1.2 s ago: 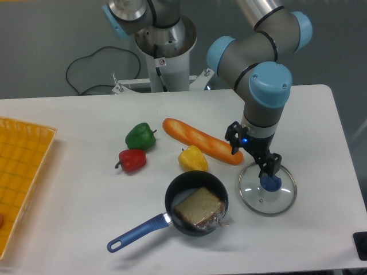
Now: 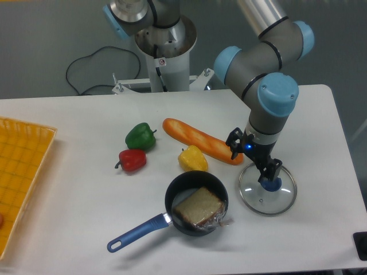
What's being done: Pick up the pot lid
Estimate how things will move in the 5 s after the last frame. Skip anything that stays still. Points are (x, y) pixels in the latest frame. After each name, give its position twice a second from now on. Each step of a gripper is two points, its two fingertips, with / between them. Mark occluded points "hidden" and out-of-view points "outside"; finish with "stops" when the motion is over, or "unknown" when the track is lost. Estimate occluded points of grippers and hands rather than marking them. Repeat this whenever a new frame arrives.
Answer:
gripper: (259, 180)/(234, 159) (264, 183)/(237, 164) (281, 192)/(255, 171) (282, 191)/(258, 169) (282, 191)/(258, 170) stops

